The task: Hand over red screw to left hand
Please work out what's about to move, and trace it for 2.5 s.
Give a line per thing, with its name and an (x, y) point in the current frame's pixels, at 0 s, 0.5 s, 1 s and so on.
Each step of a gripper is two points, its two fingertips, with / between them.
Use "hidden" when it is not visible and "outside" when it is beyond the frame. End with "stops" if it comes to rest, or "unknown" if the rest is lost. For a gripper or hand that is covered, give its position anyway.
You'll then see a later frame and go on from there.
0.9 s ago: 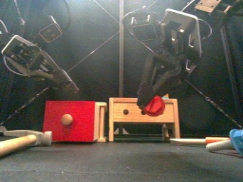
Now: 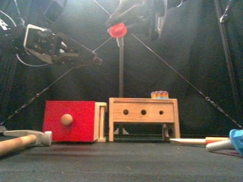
red-headed toy screw: (118, 33) (113, 18) (113, 15) (114, 16) stops
left gripper: (101, 62)/(95, 64) (109, 48)/(102, 49) (110, 38)/(105, 40) (116, 26)/(111, 31) (120, 24)/(117, 27) (121, 27)/(119, 28)
right gripper: (107, 24)/(109, 31) (103, 7)/(104, 15) (104, 4)/(104, 12) (105, 5)/(105, 13) (105, 5)/(105, 14) (105, 6)/(105, 15)

